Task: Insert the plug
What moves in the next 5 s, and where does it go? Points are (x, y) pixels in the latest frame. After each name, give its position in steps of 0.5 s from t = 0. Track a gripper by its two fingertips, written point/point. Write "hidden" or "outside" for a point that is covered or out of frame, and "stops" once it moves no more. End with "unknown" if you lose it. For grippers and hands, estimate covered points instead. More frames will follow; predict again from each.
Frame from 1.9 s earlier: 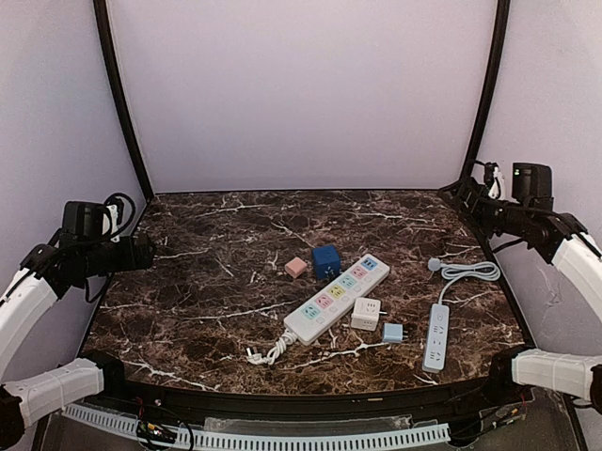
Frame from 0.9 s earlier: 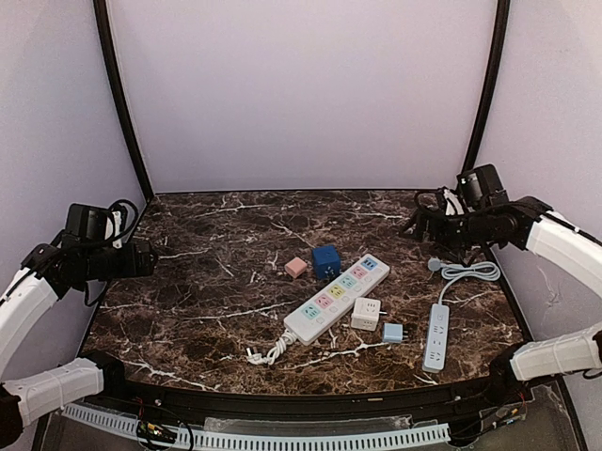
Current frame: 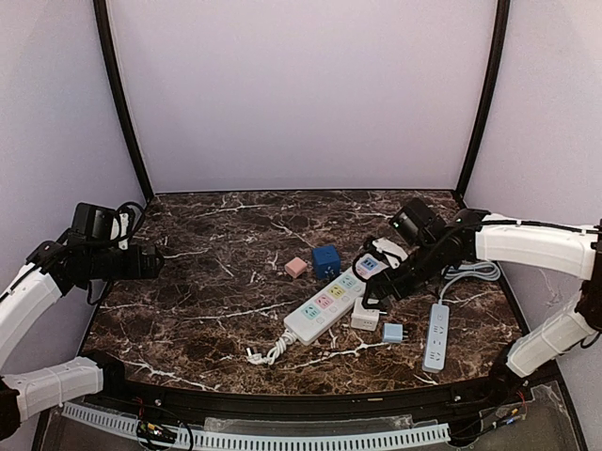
light blue plug adapter: (393, 333) (393, 333) (393, 333) (393, 333) (393, 333) (393, 333) (393, 333) (393, 332) (394, 331) (395, 327) (398, 296)
robot's right gripper: (364, 305)/(391, 291) (367, 317)/(386, 290) (372, 319)/(385, 288) (395, 337)/(404, 302) (403, 351)/(407, 315) (396, 343)/(400, 311) (397, 349)/(397, 322) (396, 347)/(396, 327) (395, 342)/(395, 328) (397, 337)/(399, 323) (401, 309)/(406, 294)

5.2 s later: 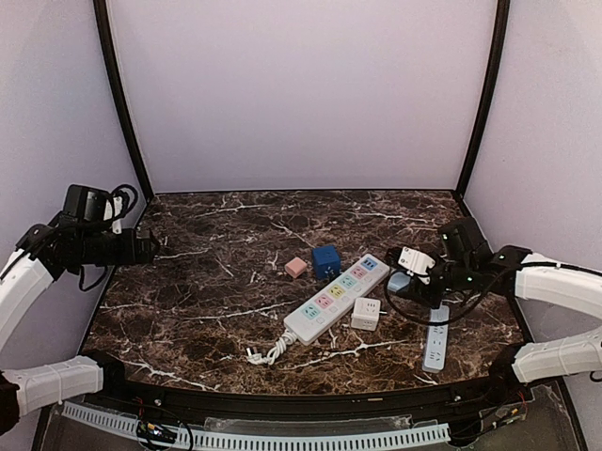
light blue plug adapter: (400, 283) (370, 248) (336, 230) (306, 235) (297, 231) (293, 229) (293, 229) (292, 229) (285, 233) (275, 237) (275, 239)
robot's left gripper: (125, 249)/(159, 246) (154, 232)/(182, 223) (201, 225)/(218, 210) (241, 226)/(257, 214) (267, 230)/(283, 218) (275, 231)/(288, 221) (287, 232)/(294, 226) (289, 231)/(294, 226) (283, 232)/(289, 227) (269, 235)/(276, 233) (271, 240)/(279, 240)
robot's right gripper: (398, 292)/(404, 278) (377, 244)/(385, 230) (330, 248)/(337, 233) (302, 246)/(309, 230) (291, 245)/(299, 228) (288, 242)/(297, 225) (287, 242)/(295, 224) (287, 243)/(296, 224) (295, 252)/(322, 212) (333, 259)/(366, 226) (349, 252)/(386, 227)

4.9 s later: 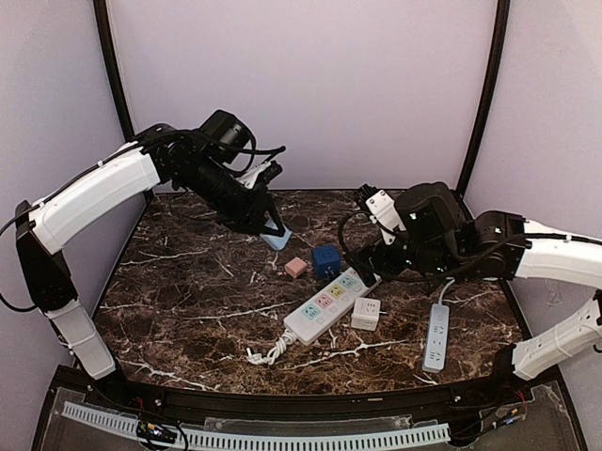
light blue plug adapter: (276, 236) (272, 252) (294, 276) (308, 289) (312, 297) (312, 303) stops
robot's left gripper: (274, 235)/(282, 234) (260, 249)/(269, 251) (292, 272)/(300, 276) (305, 285)/(313, 290) (311, 294)/(318, 300) (312, 298)/(318, 304) stops
robot's right gripper: (346, 256)/(382, 229) (361, 246)/(402, 235) (374, 260)/(415, 256) (405, 263)/(446, 263) (409, 268)/(450, 267) (406, 271)/(448, 267) (404, 274)/(445, 267) stops

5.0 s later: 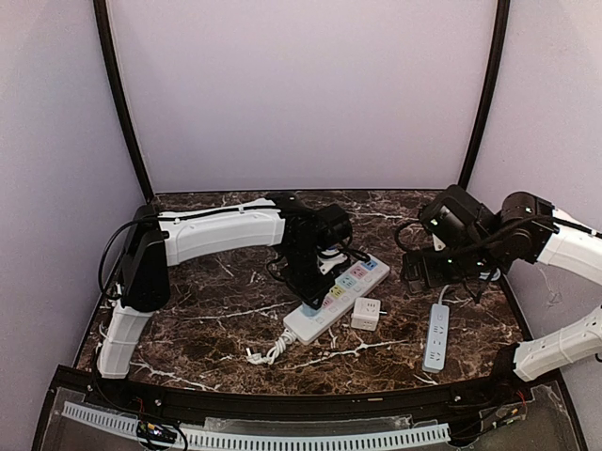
light blue plug adapter: (311, 306) (311, 306) (311, 306) (311, 307) (312, 308) (308, 310) (295, 316) (285, 318) (276, 321) stops
white power strip with colored sockets: (337, 299) (337, 299) (337, 299) (337, 299) (337, 299) (335, 302) (325, 307) (316, 310) (307, 312) stops
robot's left gripper: (310, 301)/(317, 307) (309, 301)/(317, 307) (310, 304)/(318, 310) (310, 306)/(318, 313) (310, 306)/(317, 313) (308, 309)/(315, 316) (285, 314)/(291, 322) (271, 320)/(277, 327) (270, 320)/(277, 327) (259, 301)/(284, 328) (258, 248)/(290, 269)

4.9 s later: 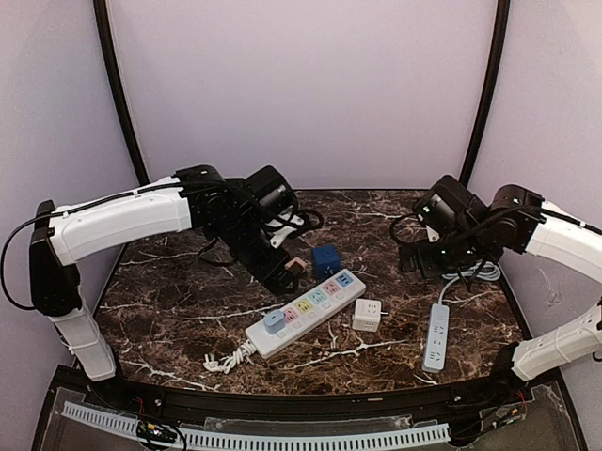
pink plug adapter: (296, 268) (296, 268) (296, 268) (296, 268) (296, 268) (296, 268) (298, 261) (301, 240) (297, 218) (294, 198) (298, 193)
robot's left gripper: (263, 264)/(293, 289) (258, 238)/(290, 252) (271, 252)/(296, 267) (284, 255)/(306, 270) (290, 260)/(309, 272) (296, 263)/(309, 270) (297, 263)/(308, 269) (301, 236)/(314, 240) (295, 212)/(308, 214) (295, 194)/(309, 190) (295, 191)/(306, 180)
robot's right gripper: (401, 268)/(441, 258) (399, 266)/(439, 257) (400, 266)/(440, 257) (396, 273)/(435, 262) (389, 275)/(427, 261) (385, 280)/(422, 263) (384, 277)/(422, 259) (382, 272)/(419, 255) (383, 264)/(421, 250) (377, 248)/(416, 240) (376, 228)/(411, 229)

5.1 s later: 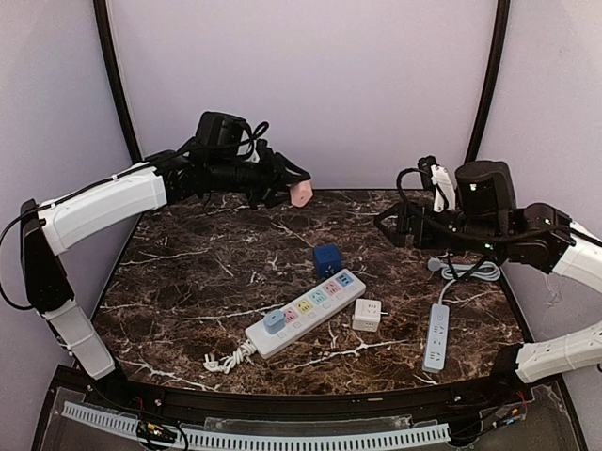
pink plug adapter: (300, 193) (298, 184) (295, 181) (295, 174) (295, 173) (299, 174) (303, 176) (307, 178) (319, 186) (332, 207) (340, 232)
robot's left gripper: (297, 191)/(307, 178) (295, 188)/(300, 170) (292, 186)/(295, 167) (293, 181)/(295, 163) (294, 180)/(295, 162) (296, 181)/(297, 162) (297, 185)/(298, 167) (296, 199)/(301, 155) (279, 208)/(289, 164) (246, 225)/(264, 186) (209, 236)/(238, 212)
robot's right gripper: (376, 220)/(409, 223) (336, 200)/(373, 203) (300, 178)/(336, 189) (288, 179)/(319, 189) (290, 175)/(313, 182) (290, 171)/(312, 177) (293, 176)/(304, 178) (298, 175)/(309, 177) (314, 180)/(324, 180) (330, 201)/(339, 203) (331, 230)/(341, 236)

